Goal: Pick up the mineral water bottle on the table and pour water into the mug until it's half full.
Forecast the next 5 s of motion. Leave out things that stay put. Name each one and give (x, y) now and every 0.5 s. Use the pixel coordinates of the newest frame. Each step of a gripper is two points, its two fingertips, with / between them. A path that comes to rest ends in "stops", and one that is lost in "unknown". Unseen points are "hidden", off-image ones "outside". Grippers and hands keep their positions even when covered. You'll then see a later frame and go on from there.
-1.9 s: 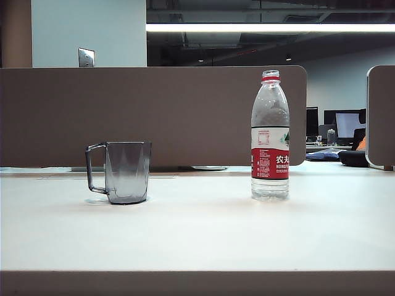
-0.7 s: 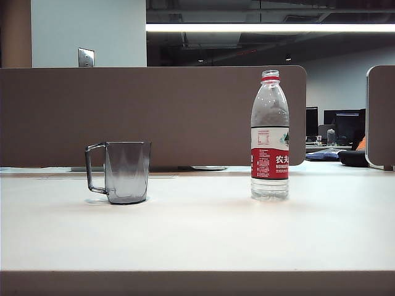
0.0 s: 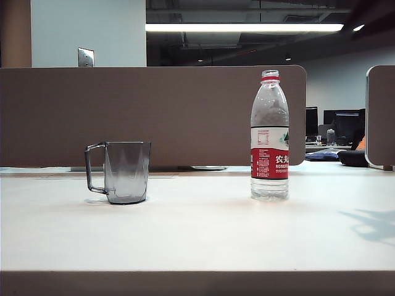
clear water bottle with red label: (270, 136) (270, 136) (270, 136) (270, 136) (270, 136) (270, 136) (271, 136) (273, 136) (275, 136) (278, 136) (279, 135)
robot's right gripper: (347, 35)/(352, 37) (293, 85)/(330, 99) (272, 116)/(305, 123) (269, 127)/(302, 134) (259, 130)/(290, 136) (250, 136)/(280, 142) (250, 145)/(281, 151) (256, 151)/(289, 156) (260, 152)/(285, 155) (261, 152)/(288, 155) (264, 152)/(285, 154)

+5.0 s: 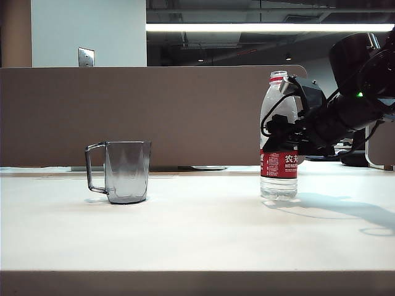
clear water bottle with red label: (279, 136) (278, 112) (241, 99) (216, 88) (198, 81) (189, 101) (185, 113) (184, 118) (187, 123) (188, 124) (192, 123)
robot's right gripper: (264, 152)/(285, 154) (263, 130)/(283, 131) (234, 118)/(253, 113) (215, 105)/(231, 91) (204, 100)/(215, 81) (198, 122)/(204, 100) (197, 130)/(200, 107) (197, 134)/(198, 111) (200, 135)/(200, 112) (201, 134)/(199, 112) (204, 132)/(201, 112)

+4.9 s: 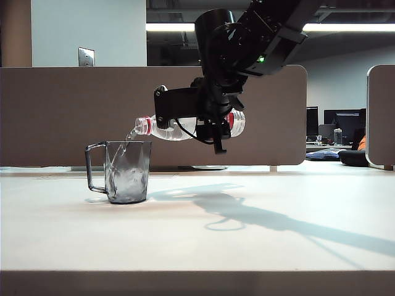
clear water bottle with red label: (191, 125) (194, 121) (197, 118) (197, 118) (195, 116) (193, 114) (195, 116) (205, 105) (223, 97) (241, 115) (252, 132)
robot's right gripper: (204, 132)/(201, 113) (206, 132)/(203, 112) (209, 127)/(207, 108) (211, 130)/(211, 111) (208, 124)/(206, 105) (206, 123)/(204, 103) (207, 122)/(207, 103) (201, 126)/(214, 112) (217, 107)/(237, 105) (231, 137)/(251, 138) (239, 145)/(262, 146)

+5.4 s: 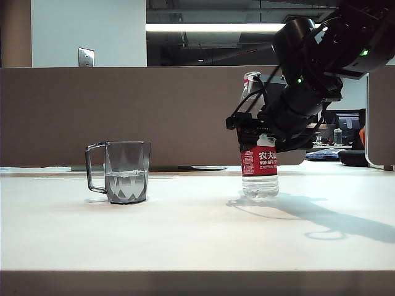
robot's right gripper: (240, 150)/(270, 151) (241, 162)/(279, 162) (241, 156)/(280, 156) (248, 161)/(288, 160) (252, 140)/(292, 138) (266, 114)/(309, 113) (320, 40)/(343, 44) outside outside outside outside

